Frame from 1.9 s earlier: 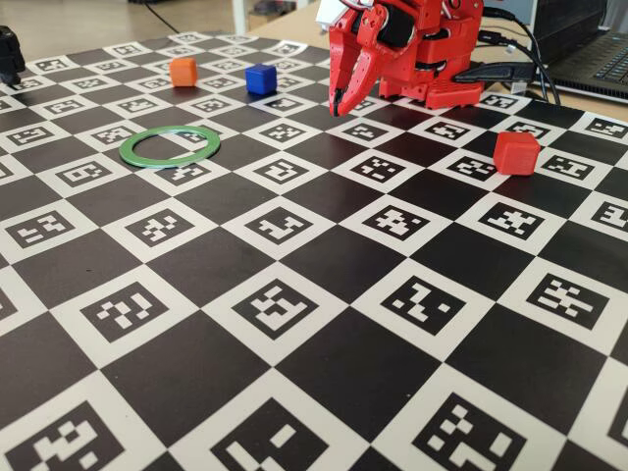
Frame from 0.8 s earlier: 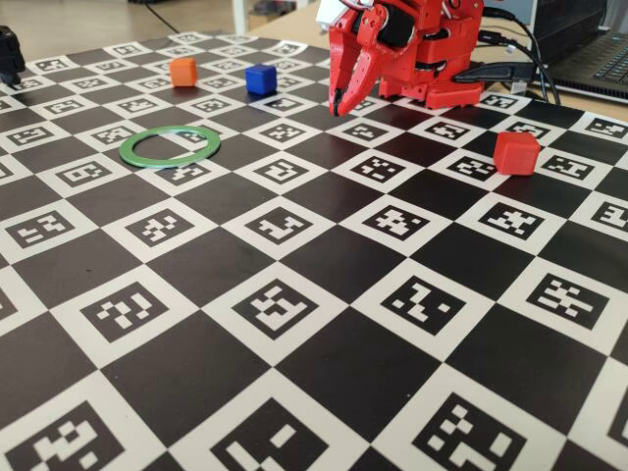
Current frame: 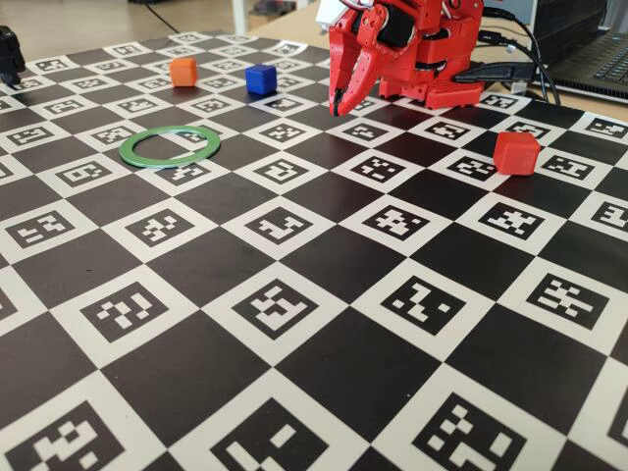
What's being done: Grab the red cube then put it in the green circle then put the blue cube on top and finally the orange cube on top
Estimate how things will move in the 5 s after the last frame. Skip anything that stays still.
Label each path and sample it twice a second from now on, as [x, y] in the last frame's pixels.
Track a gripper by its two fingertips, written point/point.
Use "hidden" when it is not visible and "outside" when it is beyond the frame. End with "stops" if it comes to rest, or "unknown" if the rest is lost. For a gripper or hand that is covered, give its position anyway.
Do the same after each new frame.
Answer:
red robot gripper: [341, 115]/[334, 116] [341, 115]/[334, 116] [347, 115]/[341, 116] [358, 72]/[352, 72] outside outside outside outside [513, 46]/[501, 36] [516, 107]/[507, 84] [525, 152]/[515, 122]

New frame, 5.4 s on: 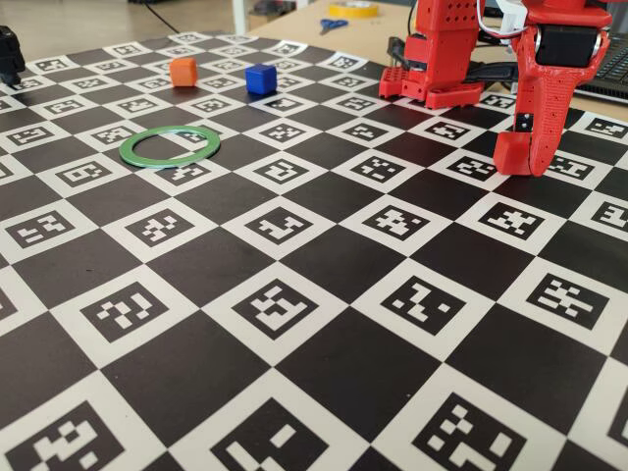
red cube: [516, 153] [516, 153] [516, 153] [510, 138] hidden hidden hidden [189, 1] [166, 36] [168, 68] [171, 99]
red robot gripper: [538, 176]/[523, 147] [526, 184]/[515, 155] [521, 179]/[513, 158] [513, 164]/[506, 143] outside outside outside [165, 13]/[204, 6] [141, 55]/[185, 45] [145, 86]/[186, 75] [148, 117]/[188, 105]

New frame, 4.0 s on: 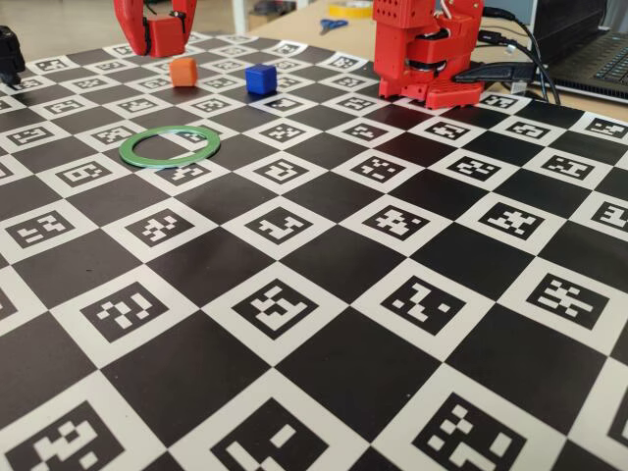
red cube: [166, 36] [168, 68] [171, 99] [171, 126] stops
red robot gripper: [141, 55]/[185, 45] [145, 86]/[186, 75] [148, 117]/[188, 105] [148, 143]/[187, 131] [150, 148]/[190, 135] [150, 148]/[190, 135] [145, 153]/[196, 138] [128, 119]/[198, 109] outside outside [209, 7]/[258, 6]

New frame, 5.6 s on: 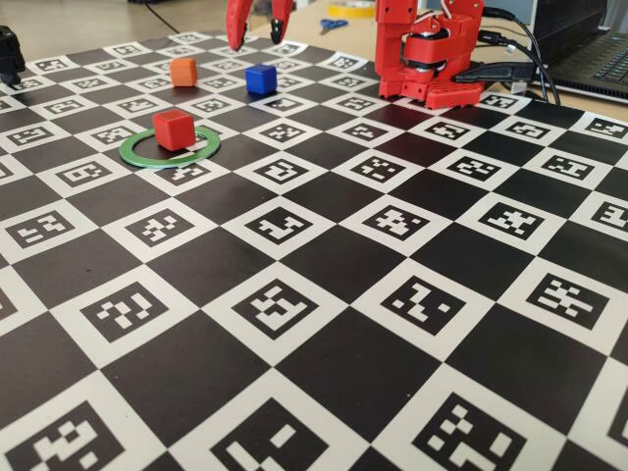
blue cube: [261, 80] [261, 80] [261, 80] [261, 80] [263, 79] [266, 79] [260, 55] hidden hidden hidden [166, 35]
red robot gripper: [237, 51]/[277, 44] [241, 68]/[281, 61] [238, 78]/[277, 70] [235, 89]/[273, 79] [248, 91]/[273, 80] [252, 91]/[275, 80] [246, 68]/[273, 58] outside outside outside [139, 51]/[186, 44]

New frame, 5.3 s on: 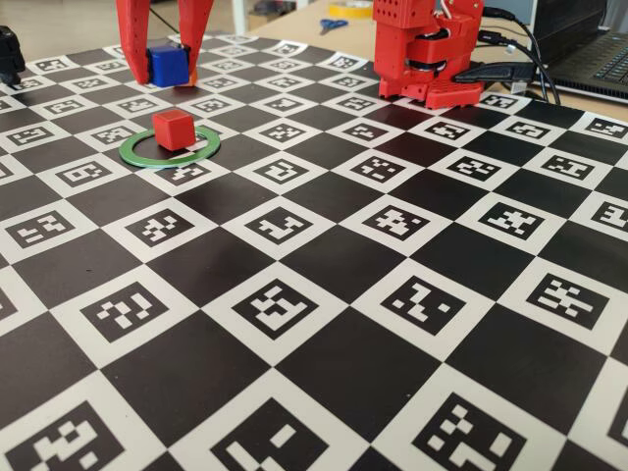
blue cube: [168, 66] [173, 88] [169, 90] [169, 93] [170, 97] stops
red robot gripper: [142, 84]/[189, 74] [150, 106]/[192, 95] [146, 108]/[190, 96] [145, 110]/[189, 99] [147, 113]/[190, 102] [145, 117]/[191, 106] [130, 117]/[193, 108] [116, 110]/[198, 103] [124, 82]/[206, 79] outside outside

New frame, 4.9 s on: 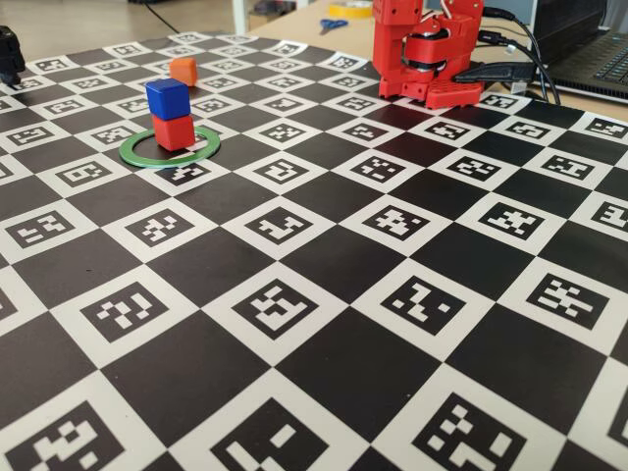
orange cube: [184, 72] [184, 72] [184, 72] [184, 72] [184, 72] [184, 72] [184, 72] [189, 70] [194, 69] [174, 22] [162, 0]
red robot gripper: outside outside outside [133, 39]/[198, 49] [143, 62]/[207, 69] [152, 73]/[208, 78] [161, 78]/[204, 80] [170, 79]/[208, 79] [179, 80]/[211, 79] [155, 30]/[193, 31] [139, 3]/[182, 3]

